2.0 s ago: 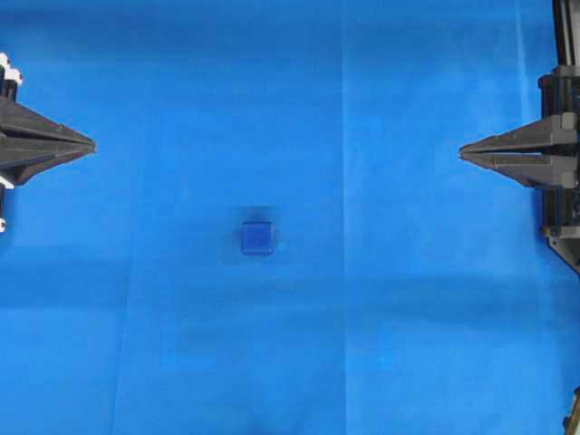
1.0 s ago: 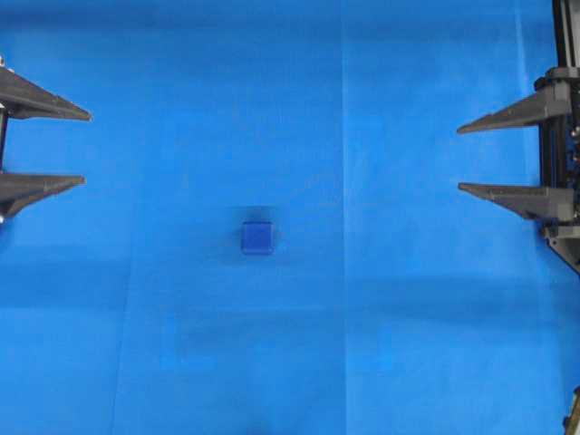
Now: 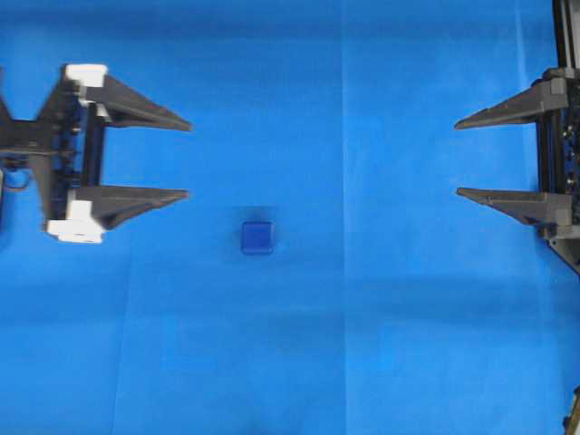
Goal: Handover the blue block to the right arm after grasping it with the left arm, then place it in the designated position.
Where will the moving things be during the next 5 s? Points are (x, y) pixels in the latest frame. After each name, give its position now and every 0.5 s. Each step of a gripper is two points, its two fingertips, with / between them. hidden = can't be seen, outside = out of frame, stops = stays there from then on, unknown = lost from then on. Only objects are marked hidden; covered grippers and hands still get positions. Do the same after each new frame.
left gripper: (192, 127)/(189, 194) (290, 124)/(290, 189) (289, 141)/(289, 203) (280, 156)/(280, 216) (272, 164)/(273, 223) (271, 165)/(272, 224) (271, 165)/(272, 224) (271, 165)/(272, 224) (272, 167)/(274, 227) (270, 182)/(272, 237) (269, 198)/(271, 248)
right gripper: (454, 126)/(456, 191) (452, 127)/(455, 191) (452, 126)/(455, 191) (449, 129)/(451, 192) (446, 130)/(449, 194) (446, 130)/(449, 194) (446, 130)/(449, 194) (446, 130)/(449, 194) (443, 131)/(446, 195) (440, 132)/(443, 195) (438, 133)/(440, 195)

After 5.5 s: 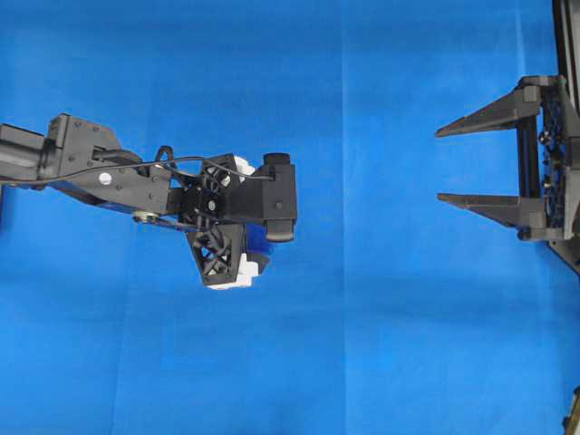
blue block: (257, 238) (257, 238) (257, 238) (254, 236) (244, 223) (237, 212) (235, 203) (232, 196) (227, 190) (222, 185) (220, 183)
left gripper: (267, 213)/(269, 259) (267, 218)/(270, 262) (267, 224)/(269, 252) (264, 224)/(265, 251) (257, 210)/(259, 241) (252, 197)/(254, 233) (251, 188)/(252, 226) (249, 179)/(250, 220) (248, 173)/(247, 216) (248, 167)/(244, 213) (248, 165)/(243, 211)

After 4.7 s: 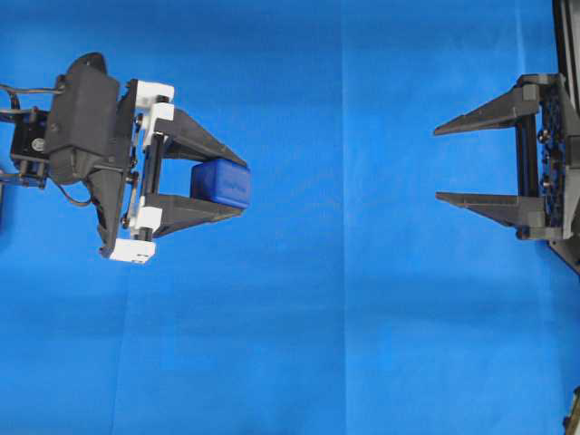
right gripper: (433, 132)/(435, 195) (434, 131)/(435, 194) (435, 130)/(436, 194) (437, 137)/(435, 193) (435, 157)/(429, 190) (434, 168)/(427, 188) (434, 169)/(426, 188) (433, 169)/(426, 188) (432, 169)/(425, 187) (393, 168)/(392, 187) (314, 171)/(321, 190)

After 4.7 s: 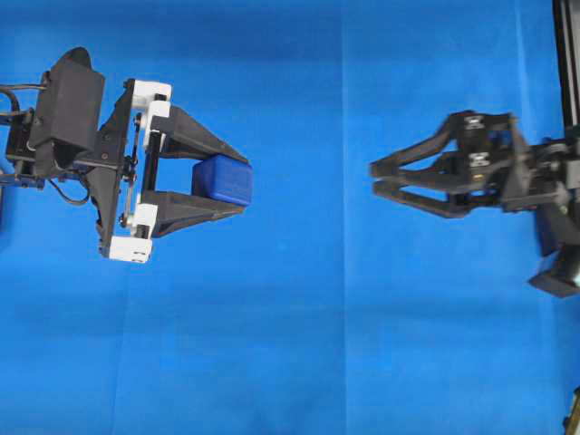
blue block: (222, 180) (222, 180) (222, 180) (222, 180) (222, 180) (222, 182) (284, 174) (361, 168) (395, 168) (398, 169) (400, 170)
left gripper: (249, 161)/(245, 208) (249, 161)/(245, 208) (249, 161)/(245, 208) (249, 161)/(245, 208) (249, 161)/(245, 208) (247, 152)/(244, 215) (238, 150)/(234, 216) (232, 150)/(228, 215) stops
right gripper: (370, 169)/(372, 188) (281, 172)/(290, 191) (212, 173)/(228, 193) (196, 172)/(212, 188) (196, 171)/(210, 187) (196, 171)/(211, 187) (261, 160)/(273, 179) (341, 153)/(350, 173) (377, 149)/(385, 180) (381, 144)/(388, 195) (384, 141)/(391, 204)

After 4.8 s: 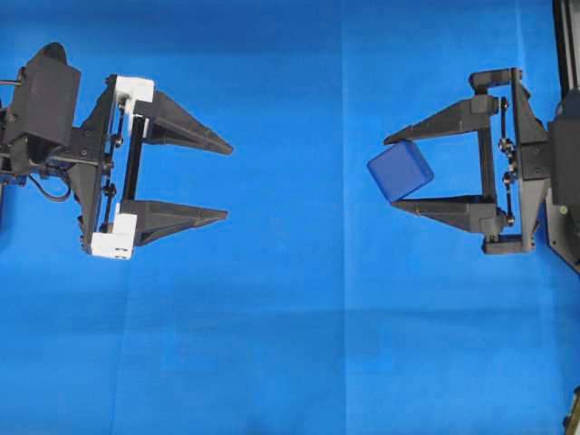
blue block: (400, 170) (400, 170) (400, 170) (400, 170) (400, 170) (403, 170) (409, 170) (402, 175) (366, 188) (302, 213) (262, 233)
right gripper: (384, 141)/(391, 204) (384, 141)/(391, 204) (384, 141)/(391, 204) (384, 141)/(391, 204) (384, 141)/(390, 204) (388, 143)/(394, 202) (395, 145)/(400, 200) (389, 150)/(393, 204) (354, 163)/(359, 216) (293, 191)/(297, 239) (253, 214)/(257, 257)

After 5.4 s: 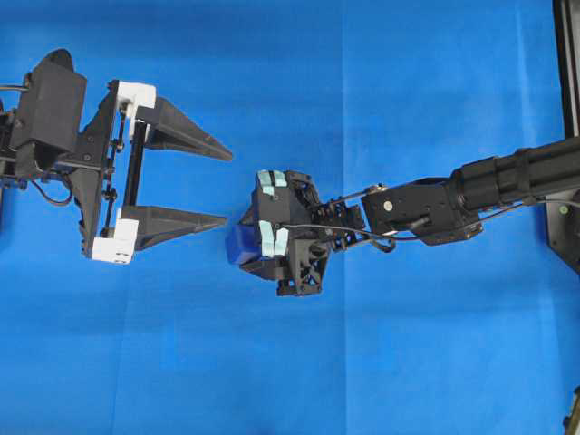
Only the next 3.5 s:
right gripper: (237, 225)/(240, 266) (243, 219)/(247, 267) (249, 213)/(253, 267) (266, 190)/(268, 247) (305, 160)/(304, 222) (334, 146)/(333, 211) (353, 141)/(354, 208) (373, 136)/(375, 205)

